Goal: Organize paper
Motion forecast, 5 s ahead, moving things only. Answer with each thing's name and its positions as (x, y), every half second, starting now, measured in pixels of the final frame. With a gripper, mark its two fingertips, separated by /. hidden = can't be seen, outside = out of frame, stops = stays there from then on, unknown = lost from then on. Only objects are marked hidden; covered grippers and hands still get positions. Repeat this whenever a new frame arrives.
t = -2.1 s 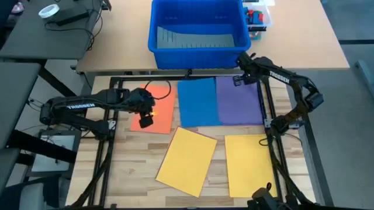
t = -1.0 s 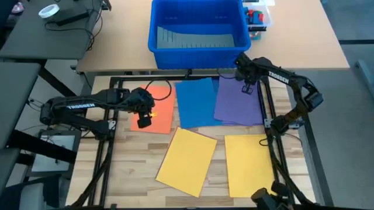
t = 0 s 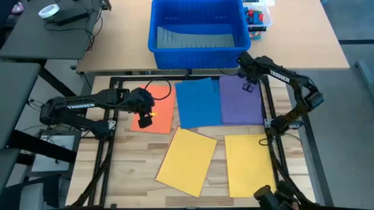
left gripper: (156, 114)/(155, 115) (156, 110)/(155, 112) (155, 108)/(154, 110) (153, 109)/(152, 110) (152, 110)/(151, 111) (152, 110)/(151, 111) (152, 110)/(151, 111) (152, 110)/(151, 111) (152, 109)/(151, 111) (160, 105)/(159, 107) (173, 98)/(172, 100)
right gripper: (243, 79)/(247, 80) (219, 88)/(222, 89) (194, 103)/(197, 105) (179, 120)/(182, 121) (179, 122)/(181, 123) (179, 119)/(181, 120) (178, 113)/(180, 115) (178, 103)/(180, 104) (179, 97)/(181, 98) (187, 85)/(189, 86) (201, 67)/(203, 69)

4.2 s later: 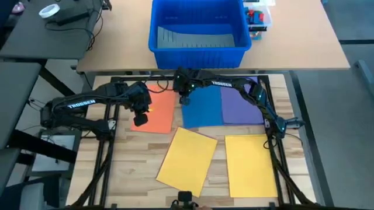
left gripper: (152, 109)/(151, 111) (165, 102)/(164, 104) (179, 95)/(177, 97) (190, 89)/(188, 91) (190, 86)/(189, 88) (188, 86)/(187, 88) (183, 105)/(181, 107) (178, 123)/(175, 126) (177, 133)/(175, 135) (177, 141)/(175, 142) (179, 140)/(178, 142)
right gripper: (179, 95)/(181, 97) (193, 78)/(195, 79) (207, 60)/(209, 62) (218, 46)/(220, 48) (220, 45)/(221, 47) (219, 54)/(221, 56) (213, 91)/(216, 94) (208, 128)/(211, 132) (207, 138)/(210, 142) (207, 141)/(210, 145) (206, 144)/(208, 147)

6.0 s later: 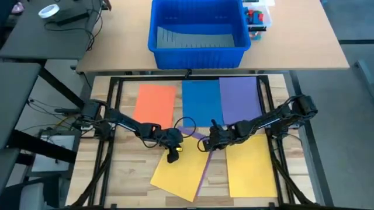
yellow paper sheet: (182, 167) (182, 167) (186, 165) (201, 164) (248, 166) stops
left gripper: (182, 148)/(181, 151) (182, 148)/(181, 151) (183, 146)/(181, 149) (183, 143)/(181, 145) (180, 135)/(178, 138) (179, 136)/(177, 138) (179, 135)/(177, 138) (178, 137)/(176, 139) (178, 145)/(176, 147) (178, 151)/(177, 153) (178, 151)/(177, 153)
right gripper: (205, 148)/(207, 151) (203, 149)/(205, 151) (206, 148)/(207, 150) (216, 147)/(217, 149) (247, 142)/(249, 144) (246, 144)/(247, 146) (245, 145)/(247, 147) (228, 140)/(232, 144) (210, 144)/(212, 148) (204, 148)/(206, 152) (204, 150)/(206, 153)

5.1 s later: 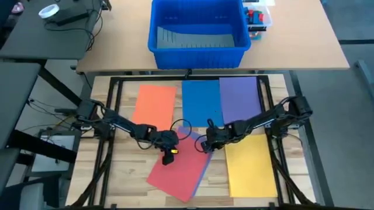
red paper sheet: (179, 166) (175, 169) (171, 169) (155, 172) (136, 174) (131, 169) (132, 171) stops
orange paper sheet: (154, 109) (154, 109) (154, 109) (154, 109) (153, 108) (153, 108) (153, 108) (153, 108) (152, 108) (149, 107) (143, 104)
left gripper: (178, 151)/(177, 153) (178, 151)/(177, 153) (166, 145)/(165, 147) (151, 136)/(149, 138) (143, 134)/(142, 136) (141, 136)/(139, 138) (143, 132)/(141, 134) (151, 121)/(150, 123) (160, 114)/(158, 116) (161, 113)/(159, 115) (157, 108)/(154, 110)
right gripper: (204, 150)/(206, 153) (199, 152)/(202, 156) (195, 150)/(197, 153) (178, 152)/(179, 154) (158, 150)/(159, 152) (151, 141)/(152, 144) (156, 134)/(158, 137) (172, 108)/(175, 112) (193, 87)/(195, 89) (201, 84)/(204, 87) (201, 86)/(204, 88)

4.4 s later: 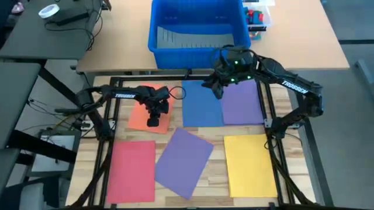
orange paper sheet: (151, 107) (144, 104) (138, 103) stops
left gripper: (162, 114)/(160, 117) (157, 108)/(155, 111) (154, 107)/(152, 109) (173, 115)/(171, 117) (186, 138)/(184, 140) (191, 145)/(190, 147) stops
right gripper: (202, 84)/(204, 86) (201, 85)/(203, 88) (203, 87)/(205, 89) (210, 114)/(212, 117) (208, 139)/(211, 143) (208, 144)/(211, 148) (207, 148)/(210, 152) (205, 151)/(207, 154) stops

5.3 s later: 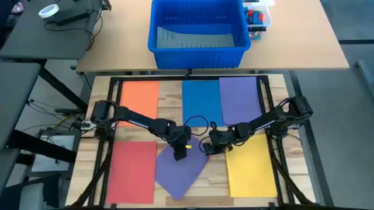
purple paper sheet: (180, 164) (179, 164) (179, 164) (178, 164) (181, 164) (181, 164) (188, 155) (228, 113) (239, 100) stops
left gripper: (192, 146)/(191, 148) (192, 146)/(191, 148) (192, 146)/(191, 148) (192, 146)/(191, 148) (192, 146)/(191, 148) (192, 146)/(191, 148) (192, 141)/(190, 142) (188, 105)/(186, 107) (179, 81)/(178, 83) (179, 77)/(177, 79) (179, 77)/(177, 79)
right gripper: (205, 152)/(207, 155) (203, 155)/(206, 157) (203, 155)/(206, 157) (203, 155)/(206, 157) (201, 150)/(204, 153) (201, 152)/(202, 154) (209, 141)/(210, 142) (241, 97)/(242, 99) (239, 82)/(240, 83) (240, 82)/(241, 84) (240, 83)/(243, 84)

